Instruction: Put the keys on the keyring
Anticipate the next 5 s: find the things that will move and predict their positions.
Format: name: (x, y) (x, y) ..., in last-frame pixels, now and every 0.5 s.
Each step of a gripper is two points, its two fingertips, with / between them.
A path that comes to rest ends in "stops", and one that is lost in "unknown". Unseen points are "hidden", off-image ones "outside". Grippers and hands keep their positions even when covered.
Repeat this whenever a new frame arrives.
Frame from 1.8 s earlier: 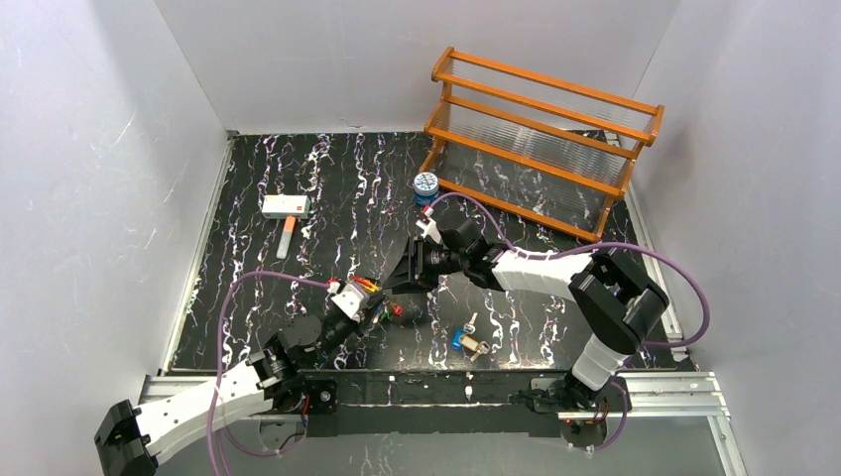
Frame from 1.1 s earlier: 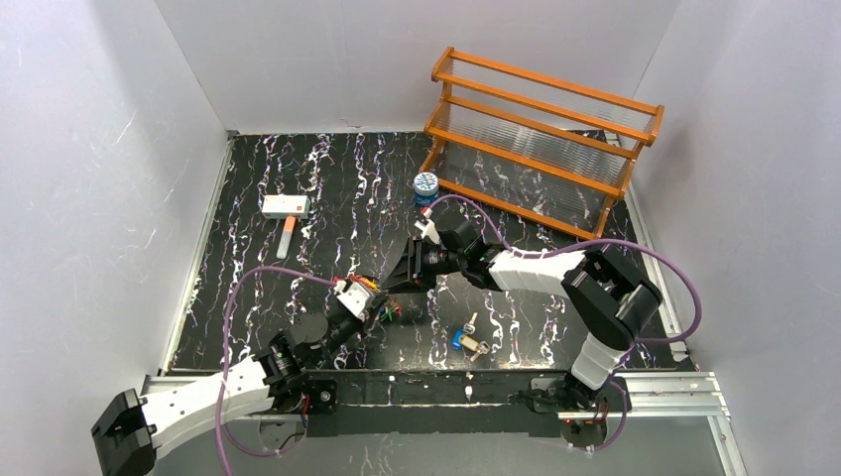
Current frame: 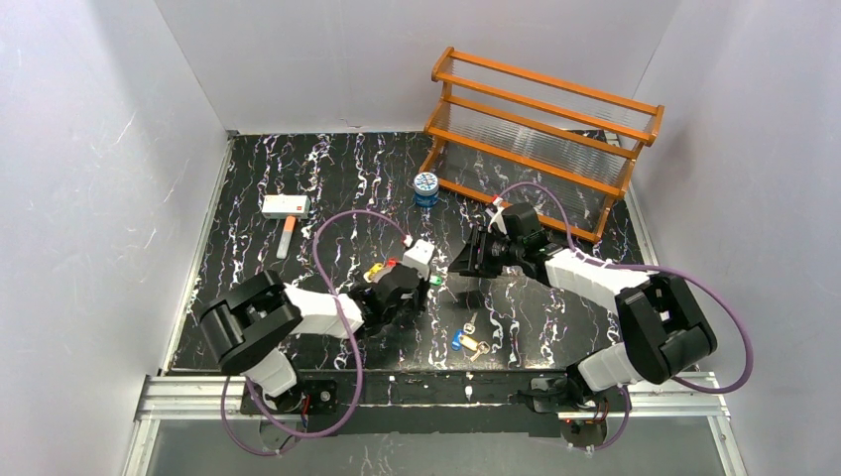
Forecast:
red and silver keyring with tagged keys: (402, 279) (405, 279) (409, 280) (407, 280) (407, 281) (404, 296) (400, 310) stops
robot's left gripper: (431, 284)/(431, 284) (428, 273)/(450, 280) (384, 267)/(414, 270) (373, 284)/(401, 282) (377, 284)/(401, 284) (380, 271)/(400, 277) (374, 269)/(393, 276) (378, 287)/(395, 289) stops
robot's right gripper: (448, 268)/(460, 272) (449, 266)/(464, 270) (443, 276)/(451, 279) (426, 283)/(433, 285) (432, 283)/(432, 283) (427, 266)/(427, 266) (416, 282)/(416, 282) (414, 302)/(417, 300) (419, 300)/(427, 299) (414, 300)/(418, 300) (416, 301)/(419, 301)

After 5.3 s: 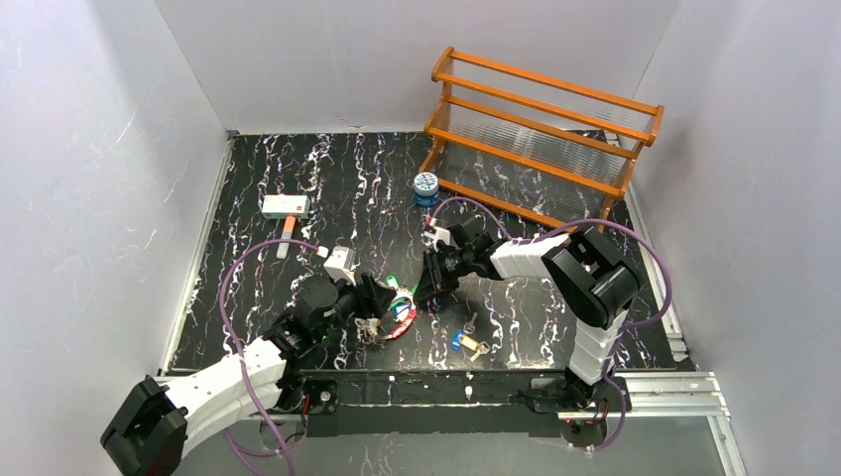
robot's left gripper: (379, 288)/(395, 290) (378, 288)/(394, 291) (382, 282)/(397, 289) (385, 281)/(400, 289) (385, 282)/(401, 290) (386, 283)/(401, 291) (384, 284)/(400, 291) (383, 285)/(398, 291) (370, 294)/(385, 294) (362, 308)/(374, 306) (366, 295)/(367, 295)
robot's right gripper: (413, 299)/(416, 299) (417, 296)/(417, 296) (418, 277)/(418, 277) (419, 289)/(428, 285) (415, 302)/(422, 296) (411, 288)/(416, 285) (410, 283)/(420, 279) (413, 314)/(415, 314) (409, 295)/(422, 290) (411, 309)/(415, 308) (396, 322)/(406, 318)

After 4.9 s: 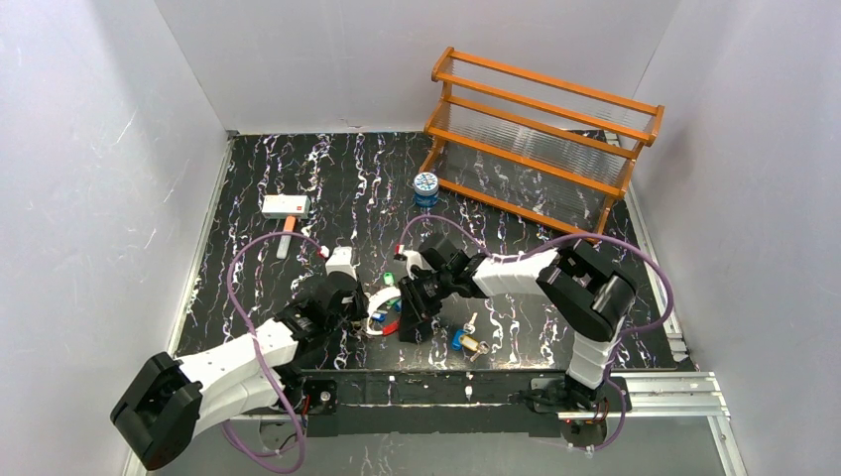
robot's left gripper: (368, 299)/(368, 299) (355, 283)/(376, 284) (382, 284)/(396, 291) (386, 276)/(398, 288) (391, 281)/(399, 292) (387, 277)/(396, 287) (372, 274)/(382, 282) stops
robot's right gripper: (398, 330)/(403, 327) (415, 286)/(428, 283) (420, 297)/(427, 296) (415, 300)/(418, 299) (413, 294)/(420, 291) (419, 274)/(430, 261) (424, 306)/(425, 280) (413, 306)/(412, 295) (412, 304)/(411, 296) stops

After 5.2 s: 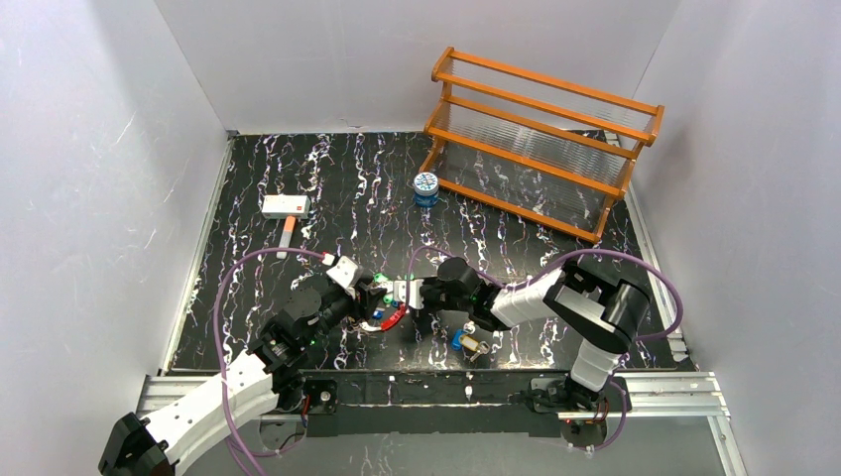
red and silver keyring with tagged keys: (386, 308) (385, 304) (394, 309) (402, 323) (408, 327) (413, 328) stops
robot's left gripper: (377, 280)/(386, 287) (383, 283)/(391, 291) (396, 284)/(401, 293) (400, 301)/(404, 310) (410, 310)/(412, 314) (411, 308)/(411, 310) (412, 307)/(412, 307) (413, 307)/(413, 307) (405, 297)/(408, 303) (403, 297)/(407, 305) (409, 299)/(414, 309)
robot's right gripper: (408, 289)/(408, 289) (407, 284)/(407, 284) (418, 296)/(418, 296) (416, 302)/(416, 302) (415, 305)/(415, 305) (415, 306)/(415, 306) (415, 306)/(415, 306) (413, 304)/(413, 300) (416, 306)/(416, 306) stops

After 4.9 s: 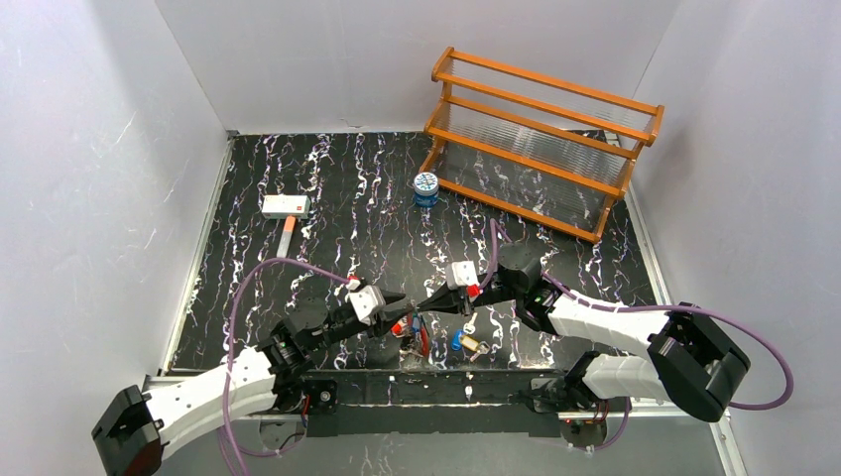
robot's left gripper: (408, 299)/(413, 308) (410, 298)/(415, 308) (403, 287)/(409, 296) (399, 293)/(405, 302) (405, 302)/(409, 310) (417, 306)/(419, 312) (421, 303)/(424, 308) (428, 302)/(429, 306) stops
robot's right gripper: (417, 308)/(417, 308) (417, 308)/(417, 308) (419, 313)/(419, 313) (420, 282)/(420, 282) (434, 299)/(434, 299) (431, 295)/(431, 295) (430, 300)/(430, 300) (430, 302)/(430, 302) stops

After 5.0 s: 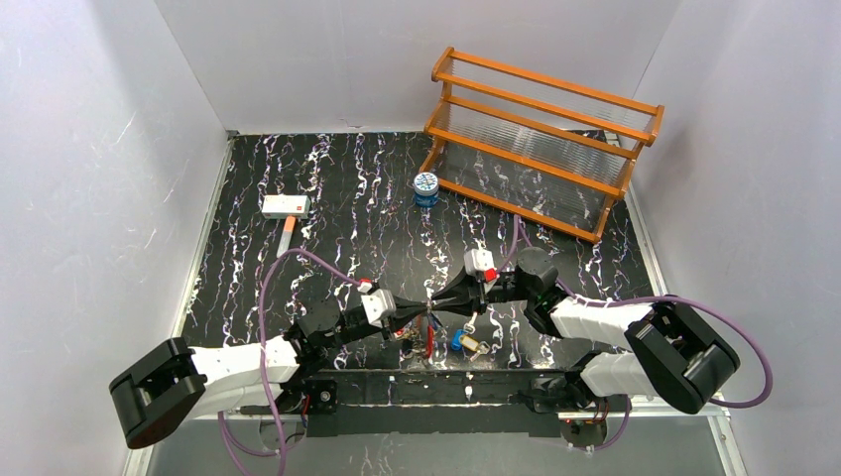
robot's left gripper: (429, 307)/(429, 307) (428, 307)/(428, 307) (416, 296)/(422, 308) (421, 304)/(424, 311) (425, 306)/(427, 310) (426, 304)/(426, 305) (425, 303)/(426, 306) (426, 304)/(426, 304) (419, 304)/(419, 304) (411, 302)/(411, 302) (409, 301)/(409, 301)
robot's right gripper: (432, 308)/(431, 298) (430, 304)/(430, 304) (430, 301)/(430, 301) (430, 301)/(430, 301) (429, 301)/(429, 301) (429, 301)/(429, 301) (429, 301)/(429, 301) (430, 303)/(429, 298) (436, 307)/(439, 266) (450, 273)/(474, 253) (468, 302)/(495, 303)

